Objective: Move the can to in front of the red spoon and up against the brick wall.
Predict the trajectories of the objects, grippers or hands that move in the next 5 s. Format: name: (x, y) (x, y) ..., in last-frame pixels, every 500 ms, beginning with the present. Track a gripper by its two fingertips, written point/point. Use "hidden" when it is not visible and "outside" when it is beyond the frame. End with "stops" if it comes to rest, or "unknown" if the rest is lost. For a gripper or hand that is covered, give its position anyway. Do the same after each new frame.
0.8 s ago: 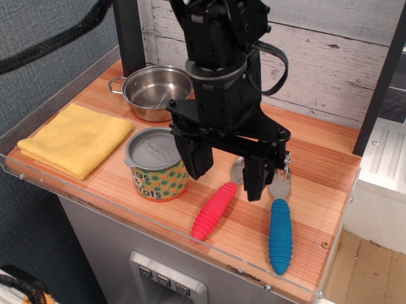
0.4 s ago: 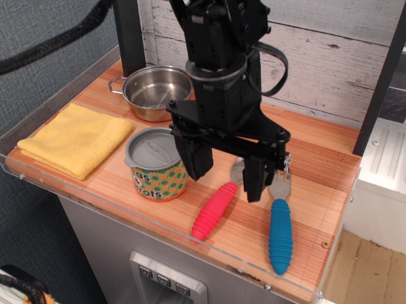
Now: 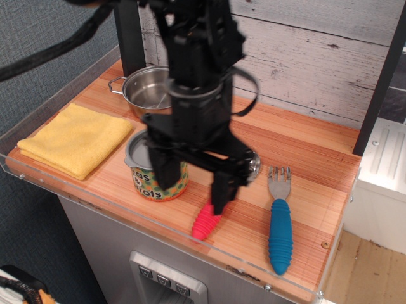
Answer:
peas and carrots can: (158, 164) (158, 164) (158, 164) (165, 162) (176, 158) (188, 153) (197, 143) (208, 135) (216, 128) (227, 121) (240, 116)
black robot gripper: (168, 187)/(218, 213) (119, 191)/(162, 220) (99, 184)/(133, 215) (103, 173)/(132, 205) (123, 159)/(149, 190) (142, 146)/(166, 176) (153, 132)/(178, 160) (165, 123)/(190, 151) (175, 114)/(200, 140) (188, 108)/(213, 134) (200, 106)/(226, 131)

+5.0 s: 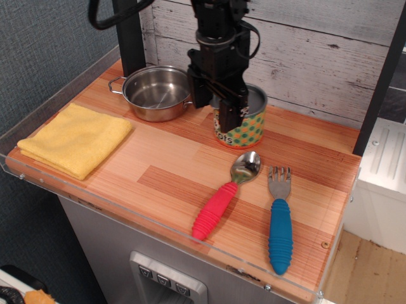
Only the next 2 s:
peas and carrots can: (240, 116) (254, 115) (256, 115) stops
black robot gripper: (200, 106)/(226, 131) (210, 105)/(236, 129) (190, 105)/(220, 127) (171, 105)/(203, 125) (159, 106)/(193, 124)

